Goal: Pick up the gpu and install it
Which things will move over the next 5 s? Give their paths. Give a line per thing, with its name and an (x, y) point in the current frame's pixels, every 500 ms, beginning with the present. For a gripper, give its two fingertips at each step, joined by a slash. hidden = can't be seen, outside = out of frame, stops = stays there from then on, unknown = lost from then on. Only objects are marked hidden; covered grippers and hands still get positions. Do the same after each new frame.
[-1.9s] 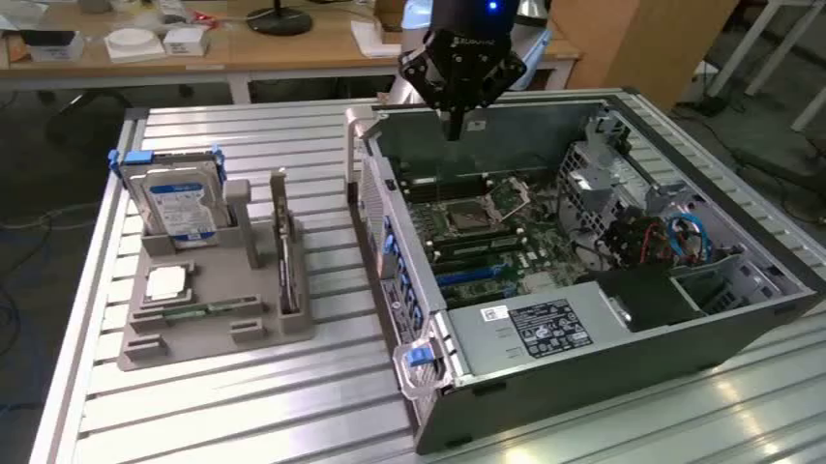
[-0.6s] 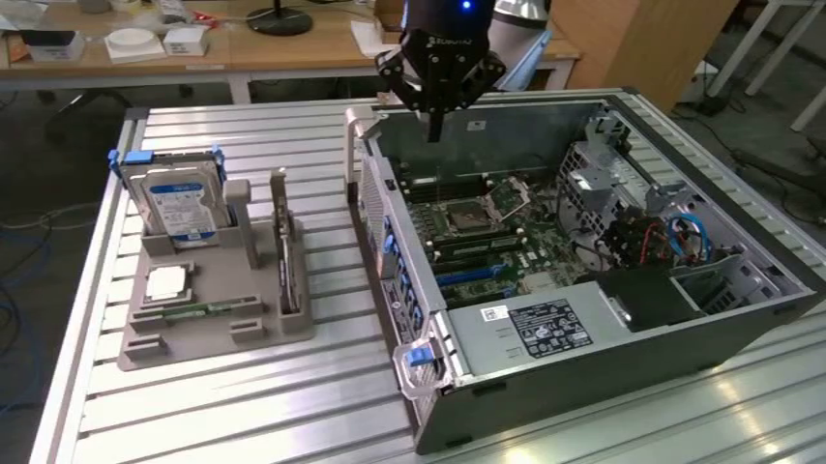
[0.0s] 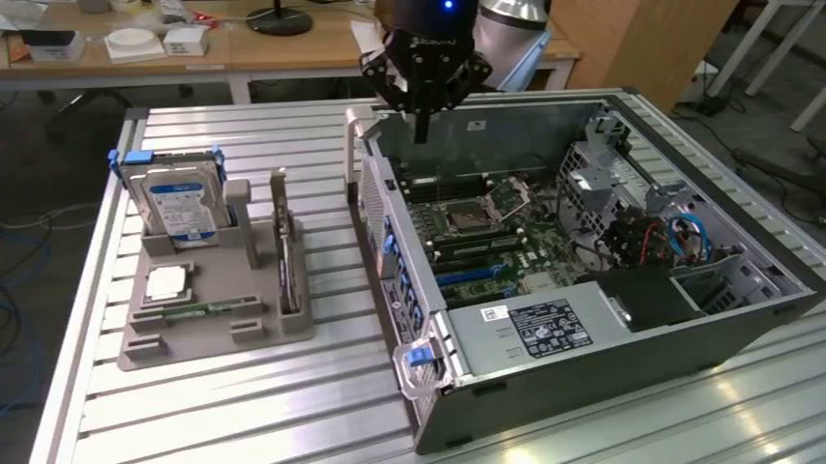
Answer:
gripper: (418, 138)/(418, 138) (405, 139)/(405, 139) (391, 140)/(391, 140) (376, 142)/(376, 142) (361, 143)/(361, 143) (346, 145)/(346, 145) (331, 147)/(331, 147) (315, 149)/(315, 149) (298, 150)/(298, 150) (281, 152)/(281, 152) (264, 155)/(264, 155)

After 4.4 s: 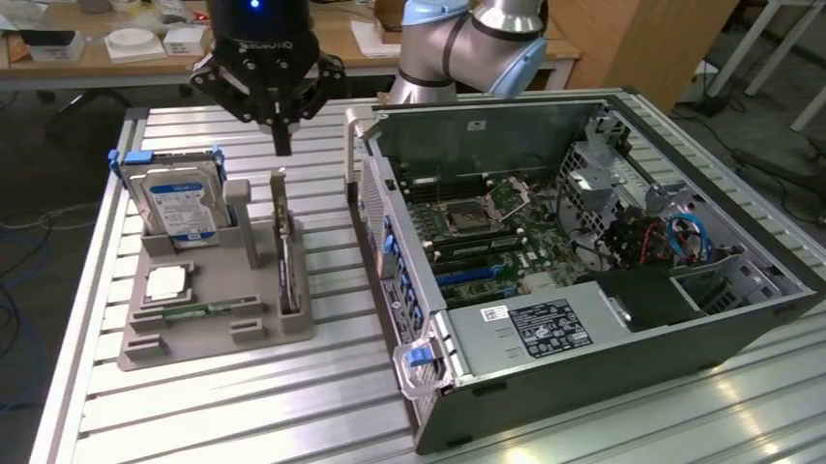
gripper: (285, 152)/(285, 152) (267, 154)/(267, 154) (256, 156)/(256, 156) (256, 155)/(256, 156) (256, 155)/(256, 155) (258, 155)/(255, 156) (269, 155)/(243, 157) (274, 161)/(241, 163) (275, 167)/(242, 170) (275, 173)/(243, 178) (276, 180)/(245, 185)

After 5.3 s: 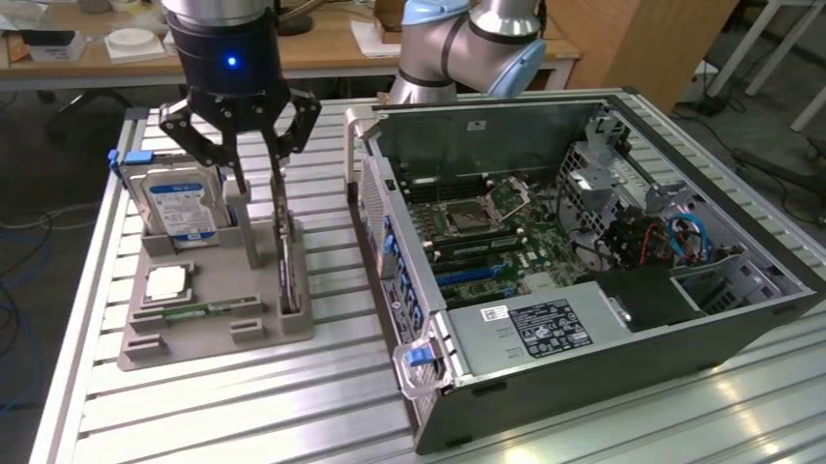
gripper: (277, 184)/(246, 189) (278, 190)/(247, 196) (280, 203)/(249, 208) (282, 214)/(251, 220) (283, 220)/(253, 225) (285, 226)/(255, 230) (287, 233)/(257, 236) (293, 238)/(264, 241) (296, 244)/(268, 247) (297, 250)/(269, 253) (300, 255)/(272, 258)

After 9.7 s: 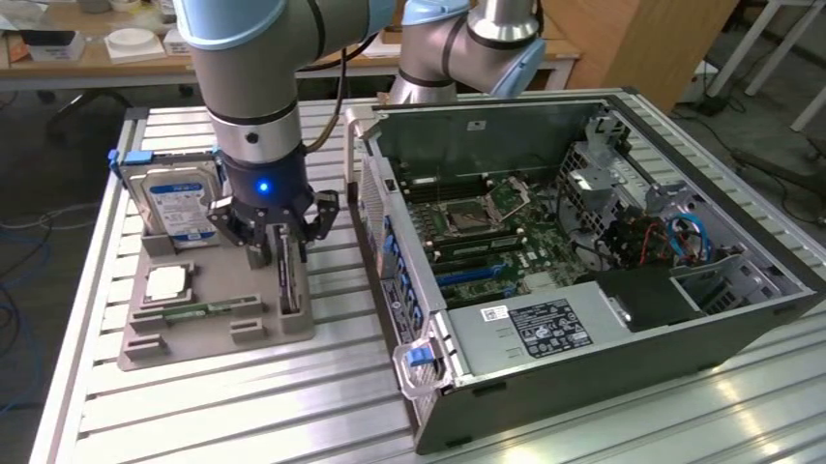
graphics card: (287, 255) (287, 255) (287, 255) (287, 255) (287, 255) (287, 255) (287, 255) (287, 253) (286, 249) (283, 238) (281, 227)
gripper: (304, 257)/(272, 259) (307, 256)/(269, 259) (306, 256)/(270, 259) (299, 258)/(278, 259) (295, 258)/(281, 259) (295, 258)/(281, 259) (295, 258)/(281, 259) (295, 258)/(281, 259) (294, 252)/(280, 253) (293, 243)/(278, 244) (291, 233)/(276, 234)

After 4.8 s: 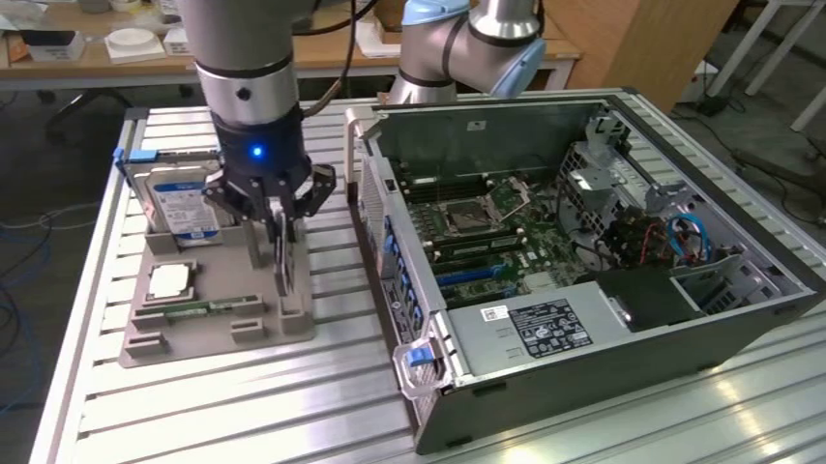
graphics card: (281, 232) (280, 219) (278, 206) (277, 193) (275, 180) (274, 169) (274, 157) (279, 147) (290, 139) (302, 132) (315, 128)
gripper: (292, 237)/(277, 238) (290, 226)/(275, 227) (288, 212)/(272, 213) (286, 197)/(269, 198) (284, 187)/(267, 189) (282, 175)/(265, 176) (281, 157)/(263, 159) (286, 148)/(268, 149) (297, 141)/(279, 142) (309, 135)/(291, 136) (322, 132)/(304, 133)

